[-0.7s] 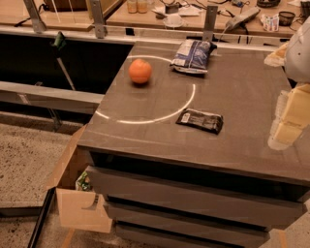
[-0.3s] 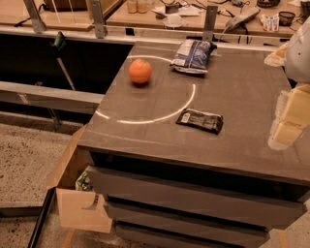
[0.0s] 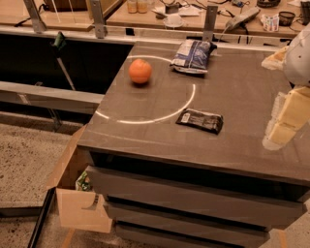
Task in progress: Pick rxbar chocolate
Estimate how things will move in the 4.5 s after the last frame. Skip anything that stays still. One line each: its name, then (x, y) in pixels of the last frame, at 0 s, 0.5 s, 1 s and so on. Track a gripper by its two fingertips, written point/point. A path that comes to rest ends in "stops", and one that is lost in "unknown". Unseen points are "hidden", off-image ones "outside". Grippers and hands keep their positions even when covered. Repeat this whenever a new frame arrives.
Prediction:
black RXBAR chocolate bar: (200, 121) (200, 121) (200, 121) (200, 121) (200, 121) (200, 121) (200, 122) (200, 123) (208, 111) (217, 98)
robot gripper: (269, 145)/(264, 64) (246, 146)/(248, 76) (224, 146)/(232, 85) (212, 143)/(222, 89) (202, 142)/(216, 92) (197, 142)/(209, 101) (197, 135)/(204, 109) (198, 129)/(201, 114) (207, 116)/(210, 101) (215, 104)/(219, 88)

